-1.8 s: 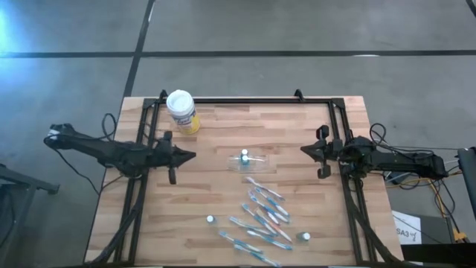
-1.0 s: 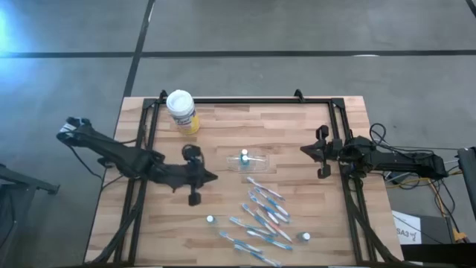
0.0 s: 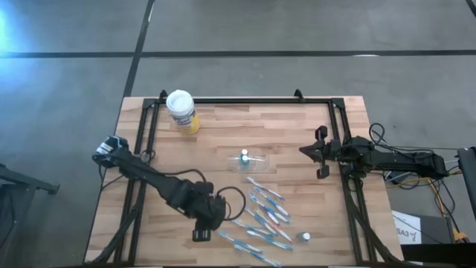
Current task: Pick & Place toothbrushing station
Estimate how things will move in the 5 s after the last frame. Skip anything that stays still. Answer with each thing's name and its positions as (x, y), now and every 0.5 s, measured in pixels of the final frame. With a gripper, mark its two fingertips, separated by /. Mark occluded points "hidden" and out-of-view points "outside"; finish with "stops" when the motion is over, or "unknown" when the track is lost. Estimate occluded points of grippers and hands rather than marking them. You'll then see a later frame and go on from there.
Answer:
small teal bottle with white cap: hidden hidden hidden hidden hidden hidden (191, 193) (194, 186) (213, 169) (239, 159) hidden
robot's left gripper: (213, 212)/(212, 223) (213, 214)/(212, 225) (211, 214)/(211, 225) (211, 215)/(211, 224) (211, 217)/(211, 223) (203, 210)/(201, 215) (187, 190)/(185, 195) (186, 183)/(185, 188) (206, 163)/(207, 169) (238, 153)/(239, 158) (246, 147)/(247, 152)

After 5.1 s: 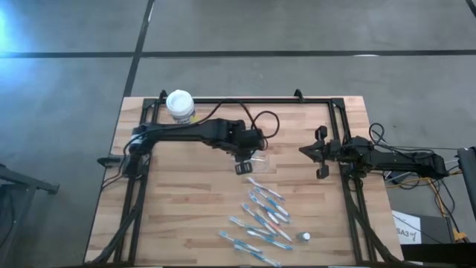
robot's left gripper: (246, 147)/(247, 152) (249, 144)/(248, 149) (252, 146)/(249, 150) (251, 148)/(248, 151) (250, 147)/(246, 150) (250, 149)/(246, 151) (249, 150)/(245, 152) (253, 149)/(247, 152) (253, 142)/(247, 147) (207, 161)/(207, 161) (193, 171)/(193, 171)

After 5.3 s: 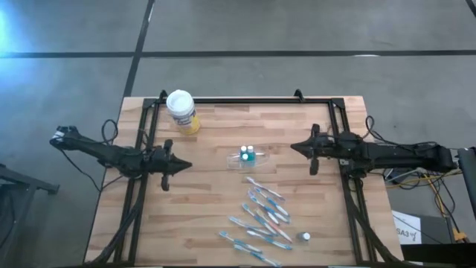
robot's right gripper: (289, 147)/(289, 146) (269, 147)/(269, 147) (251, 148)/(251, 147) (252, 144)/(250, 137) (250, 146)/(247, 137) (250, 152)/(247, 144) (249, 156)/(246, 148) (251, 159)/(248, 150) (251, 158)/(249, 152) stops

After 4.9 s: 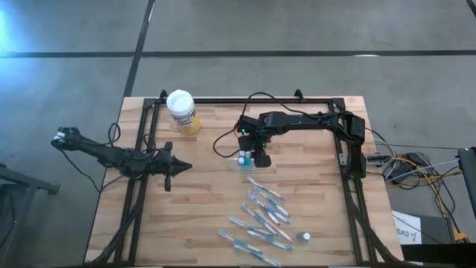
robot's right gripper: (250, 158)/(249, 153) (250, 160)/(248, 153) (249, 161)/(247, 154) (249, 162)/(248, 157) (249, 161)/(248, 159) (248, 166)/(246, 160) (249, 167)/(247, 160) (251, 159)/(249, 152) (285, 165)/(285, 158) (305, 198)/(306, 195) (306, 193)/(306, 193)

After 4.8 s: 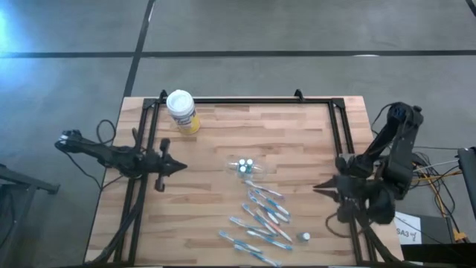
robot's right gripper: (314, 191)/(314, 189) (296, 199)/(296, 199) (301, 189)/(301, 189) (311, 194)/(311, 194) (308, 219)/(311, 213) (305, 233)/(310, 224) (303, 241)/(311, 234) (303, 242)/(311, 236) (304, 241)/(311, 234) (305, 238)/(310, 234) (304, 241)/(307, 237)

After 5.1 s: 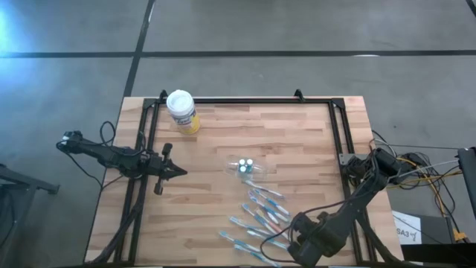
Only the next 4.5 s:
robot's right gripper: (304, 240)/(307, 237) (293, 231)/(296, 227) (276, 198)/(278, 194) (267, 168)/(267, 163) (260, 160)/(258, 155) (262, 163)/(260, 159) (259, 163)/(257, 159) (259, 164)/(257, 160) (257, 167)/(254, 164) (256, 167)/(253, 164)

